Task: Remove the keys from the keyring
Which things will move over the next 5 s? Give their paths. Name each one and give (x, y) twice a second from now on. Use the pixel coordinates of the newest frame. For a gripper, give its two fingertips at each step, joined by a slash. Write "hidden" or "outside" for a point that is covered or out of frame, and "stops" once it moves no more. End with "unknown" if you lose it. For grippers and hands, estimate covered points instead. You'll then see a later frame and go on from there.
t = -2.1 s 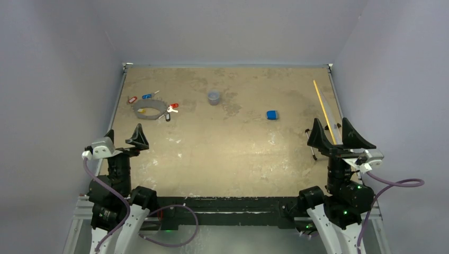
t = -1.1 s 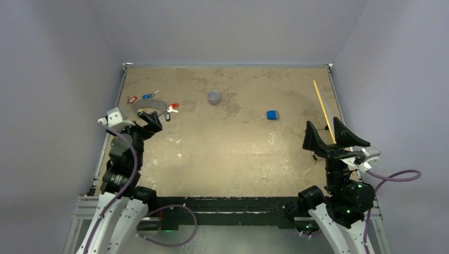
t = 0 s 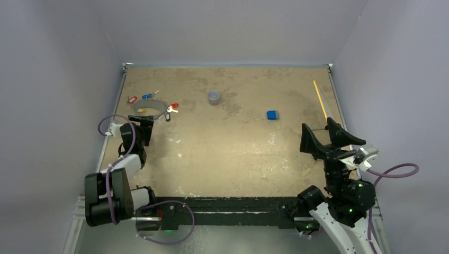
large flat metal keyring with tagged keys: (151, 108) (151, 108) (151, 107) (152, 106) (157, 109) (173, 115) (200, 122) (207, 134) (207, 132) (211, 130) (217, 128)
robot's left gripper: (148, 132)/(151, 117) (149, 125)/(150, 115) (149, 117)/(149, 108) (150, 114)/(150, 114) (151, 115)/(151, 115) (168, 118)/(168, 117) (197, 125)/(198, 125) (194, 138)/(194, 138) (196, 132)/(196, 132) (200, 129)/(200, 128) (207, 128)/(208, 128)
robot's right gripper: (304, 122)/(327, 116) (305, 122)/(328, 116) (304, 121)/(327, 116) (304, 121)/(327, 116) (303, 122)/(326, 116) (281, 118)/(300, 108) (249, 142)/(260, 132) (240, 148)/(250, 140) (234, 152)/(242, 145) (219, 155)/(226, 148) (214, 146)/(224, 138)

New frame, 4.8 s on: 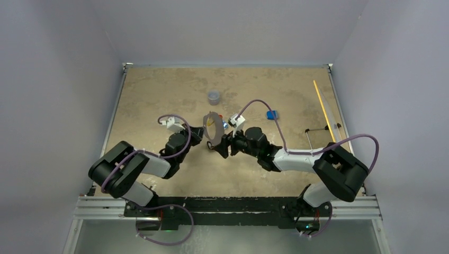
large flat metal keyring with tagged keys: (214, 128) (223, 128) (227, 129) stops
robot's left gripper: (204, 127)/(204, 127) (213, 125)/(216, 124) (209, 130)/(217, 131) (215, 138)/(221, 141) (217, 145)/(220, 146) (215, 151)/(217, 151) (213, 154)/(214, 154) (214, 150)/(219, 152) (217, 149)/(220, 150) (215, 151)/(217, 151) (213, 152)/(216, 152)
robot's right gripper: (214, 147)/(223, 140) (217, 147)/(227, 139) (226, 140)/(237, 134) (232, 142)/(243, 137) (231, 149)/(238, 144) (228, 150)/(229, 149) (228, 153)/(229, 153) (227, 150)/(228, 150) (231, 149)/(232, 148) (238, 145)/(239, 145) (230, 146)/(231, 145)

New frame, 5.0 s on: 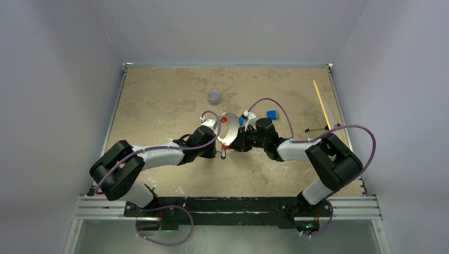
robot's left gripper: (213, 152)/(216, 152) (213, 152)/(215, 152) (210, 154)/(216, 155) (215, 148)/(222, 150) (217, 147)/(223, 148) (217, 147)/(220, 147) (216, 147)/(218, 148) (213, 148)/(215, 149) (213, 148)/(216, 149) (220, 139)/(222, 139) (213, 145)/(214, 145)

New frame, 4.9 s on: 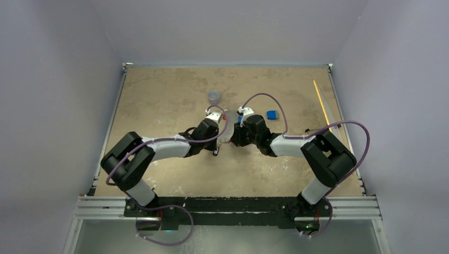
large flat metal keyring with tagged keys: (226, 127) (220, 137) stops
robot's left gripper: (214, 143)/(216, 143) (206, 157)/(208, 157) (199, 161)/(205, 162) (197, 160)/(206, 162) (200, 159)/(211, 163) (202, 156)/(212, 159) (206, 156)/(212, 158) (205, 155)/(209, 156) (207, 155)/(210, 157) (208, 158)/(211, 159) (211, 160)/(212, 160)
robot's right gripper: (231, 139)/(234, 138) (232, 146)/(235, 145) (218, 155)/(222, 152) (213, 155)/(217, 151) (216, 155)/(223, 151) stops

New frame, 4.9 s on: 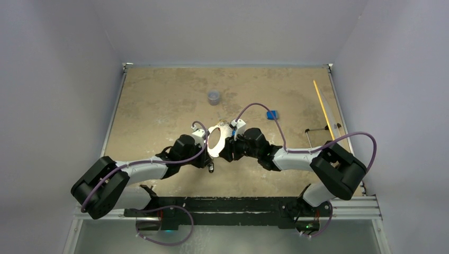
robot's left gripper: (210, 159)/(212, 160) (212, 160)/(213, 161) (213, 159)/(213, 160) (208, 160)/(209, 160) (205, 161)/(206, 161) (206, 159)/(206, 159) (205, 158)/(206, 158) (204, 158)/(206, 158) (188, 151)/(200, 150) (182, 150)/(195, 149) (182, 150)/(194, 148)
robot's right gripper: (219, 154)/(225, 149) (219, 153)/(225, 149) (219, 154)/(225, 150) (217, 155)/(222, 150) (212, 155)/(216, 150) (208, 155)/(211, 152) (207, 158)/(209, 155) (210, 153)/(214, 148) (203, 162)/(209, 157) (203, 171)/(213, 164) (205, 166)/(211, 163)

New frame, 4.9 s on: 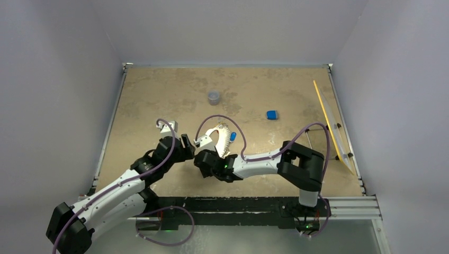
robot's left gripper: (182, 150)/(194, 148) (183, 151)/(195, 149) (186, 154)/(197, 153) (191, 157)/(199, 157) (196, 157)/(204, 157) (200, 157)/(206, 158) (199, 158)/(206, 158) (204, 158)/(210, 158) (209, 159)/(215, 158) (210, 157)/(216, 156) (185, 152)/(196, 149)
robot's right gripper: (204, 167)/(212, 163) (209, 163)/(209, 163) (212, 165)/(212, 165) (213, 158)/(213, 158) (216, 154)/(216, 154) (218, 155)/(218, 155) (211, 156)/(215, 153) (212, 159)/(218, 155) (212, 166)/(220, 159) (210, 167)/(219, 158) (203, 165)/(214, 158)

